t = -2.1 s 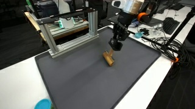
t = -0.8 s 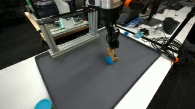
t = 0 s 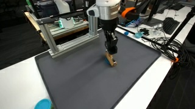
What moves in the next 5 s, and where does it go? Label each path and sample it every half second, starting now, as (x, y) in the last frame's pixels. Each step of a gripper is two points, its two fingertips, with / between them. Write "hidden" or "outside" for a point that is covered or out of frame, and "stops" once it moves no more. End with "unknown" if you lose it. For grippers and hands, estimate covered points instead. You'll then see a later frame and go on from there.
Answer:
wooden roller: (111, 58) (112, 58) (112, 58) (112, 58) (112, 57) (112, 57) (113, 57) (113, 56) (113, 52) (119, 42) (117, 25)
gripper: (108, 43)/(111, 48) (108, 44)/(111, 49) (109, 44)/(112, 49) (109, 44)/(112, 49) (109, 44)/(113, 48) (110, 44)/(114, 48) (110, 44)/(114, 48) (110, 43)/(115, 47) (110, 41)/(115, 45) (121, 23)/(128, 25) outside

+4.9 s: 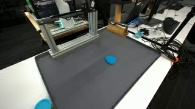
wooden roller: (117, 25) (116, 24) (113, 27) (103, 28) (93, 29) (94, 30) (93, 29) (90, 26) (86, 23) (83, 21) (83, 21)
gripper: outside (119, 4)/(121, 6) (115, 7)/(118, 10) (105, 1)/(111, 4) (91, 8)/(99, 11) (91, 13)/(99, 14) (91, 13)/(98, 13) (85, 8)/(91, 8) (82, 3)/(88, 3) (81, 7)/(86, 6) (77, 8)/(85, 6)

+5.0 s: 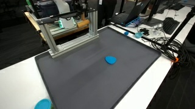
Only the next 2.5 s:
gripper: (77, 8)/(85, 6) (73, 7)/(84, 5) (72, 7)/(83, 5) (74, 9)/(85, 6) (75, 9)/(86, 6) (76, 9)/(87, 5)

